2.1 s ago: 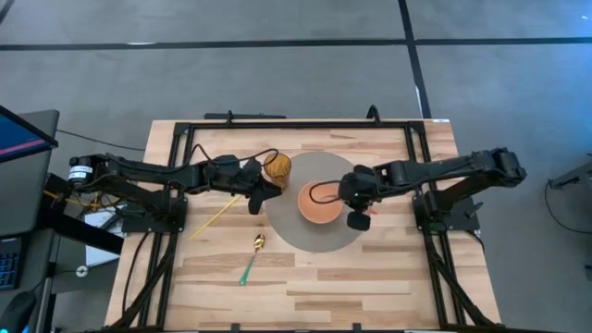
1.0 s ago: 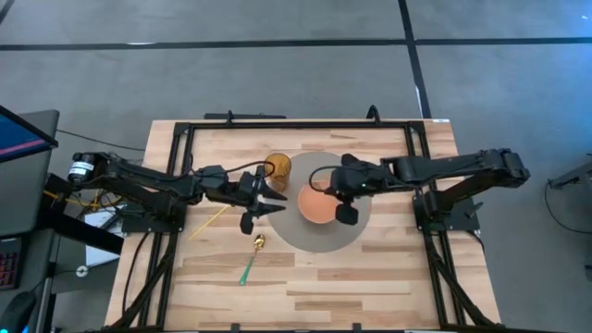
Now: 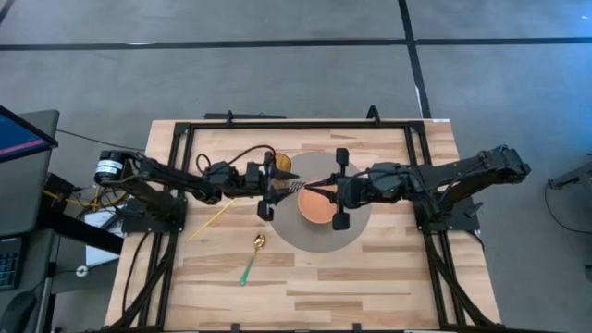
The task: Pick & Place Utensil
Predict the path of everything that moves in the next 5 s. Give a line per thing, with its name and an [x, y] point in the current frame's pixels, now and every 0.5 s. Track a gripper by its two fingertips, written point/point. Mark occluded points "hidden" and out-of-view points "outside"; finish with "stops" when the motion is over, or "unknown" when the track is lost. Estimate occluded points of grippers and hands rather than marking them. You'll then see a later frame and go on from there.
fork with orange handle: [309, 189] [309, 188] [310, 188] [301, 183] [283, 174] [303, 189] [308, 190] [311, 190] [313, 191] [315, 190] [321, 192]
left gripper: [295, 191]/[300, 177] [304, 193]/[307, 183] [313, 194]/[314, 189] [306, 195]/[306, 192] [282, 198]/[282, 196] [298, 212]/[299, 209] [301, 214]/[302, 211] [304, 214]/[305, 211] [307, 215]/[308, 212] [312, 209]/[312, 207] [314, 206]/[315, 203]
right gripper: [304, 188]/[304, 185] [306, 188]/[306, 185] [308, 189]/[307, 184] [318, 188]/[320, 179] [329, 185]/[333, 171] [329, 185]/[333, 172] [327, 208]/[326, 197] [321, 202]/[318, 192] [315, 196]/[311, 187] [312, 192]/[311, 187] [318, 193]/[318, 190]

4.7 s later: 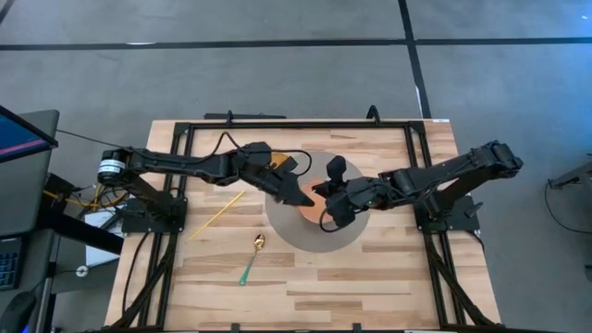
fork with orange handle: [316, 189] [325, 195] [334, 202] [341, 205] [341, 201] [331, 201] [320, 204] [313, 204] stops
left gripper: [314, 206]/[314, 203] [314, 206]/[316, 203] [308, 201]/[311, 197] [293, 194]/[298, 187] [283, 193]/[290, 185] [285, 196]/[291, 188] [287, 200]/[292, 192] [287, 201]/[292, 192] [273, 223]/[278, 215] [254, 251]/[258, 244] [244, 257]/[250, 250]
right gripper: [312, 190]/[312, 187] [323, 195]/[323, 192] [333, 201]/[333, 199] [339, 204]/[339, 203] [337, 202]/[337, 200] [327, 202]/[327, 199] [314, 204]/[314, 201] [308, 203]/[309, 198] [311, 202]/[312, 193] [321, 197]/[323, 188] [330, 189]/[332, 179]

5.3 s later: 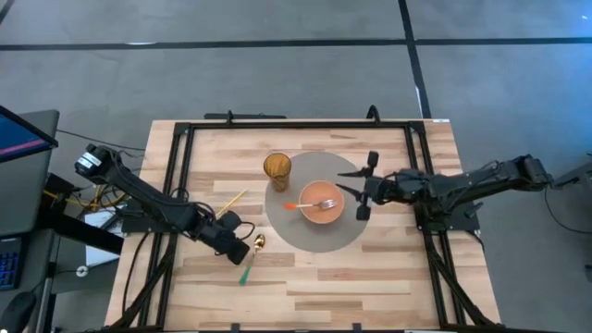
gold spoon with green handle: [253, 258] [253, 258] [258, 257] [285, 244] [301, 215] [311, 209] [314, 212] [317, 209] [323, 208] stops
left gripper: [240, 260]/[245, 253] [247, 266]/[253, 259] [255, 261]/[257, 258] [282, 247]/[284, 244] [300, 217]/[302, 214] [310, 212]/[312, 209] [314, 214]/[315, 211] [317, 208]/[318, 205] [323, 200]/[324, 198] [292, 206]/[294, 204] [261, 213]/[265, 209]
right gripper: [335, 184]/[337, 175] [335, 185]/[337, 176] [335, 185]/[337, 176] [335, 185]/[337, 176] [335, 187]/[337, 178] [336, 193]/[337, 186] stops

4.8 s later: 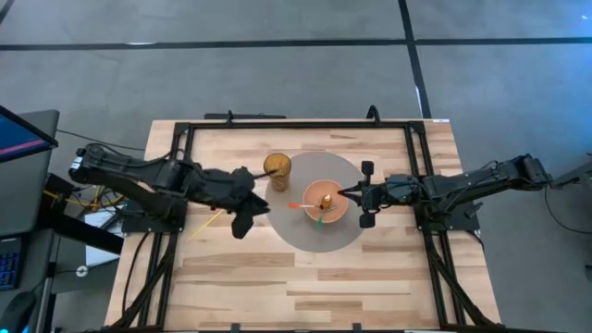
yellow straw: [217, 215] [217, 215] [217, 215] [217, 214] [217, 212] [232, 208] [243, 194] [261, 172] [278, 156] [286, 159] [285, 172]
left gripper: [268, 212]/[270, 209] [248, 214]/[253, 208] [232, 210]/[238, 202] [229, 204]/[235, 198] [234, 198]/[236, 195] [254, 191]/[255, 189] [260, 177]/[259, 174] [273, 152]/[272, 150] [288, 135]/[287, 133] [296, 135]/[295, 132] [297, 138]/[294, 132]
right gripper: [337, 192]/[337, 191] [337, 190]/[338, 188] [338, 190]/[338, 188] [338, 190]/[338, 188] [338, 190]/[338, 188] [338, 190]/[338, 189] [339, 191]/[339, 189] [340, 186]/[340, 184] [344, 183]/[344, 181] [362, 179]/[362, 177] [387, 170]/[387, 168]

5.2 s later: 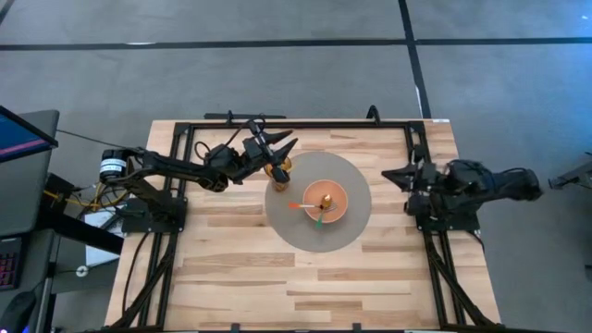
left gripper: [298, 138]/[293, 130] [284, 145]/[280, 136] [251, 169]/[250, 165] [238, 180]/[238, 177] [226, 191]/[226, 189] stops

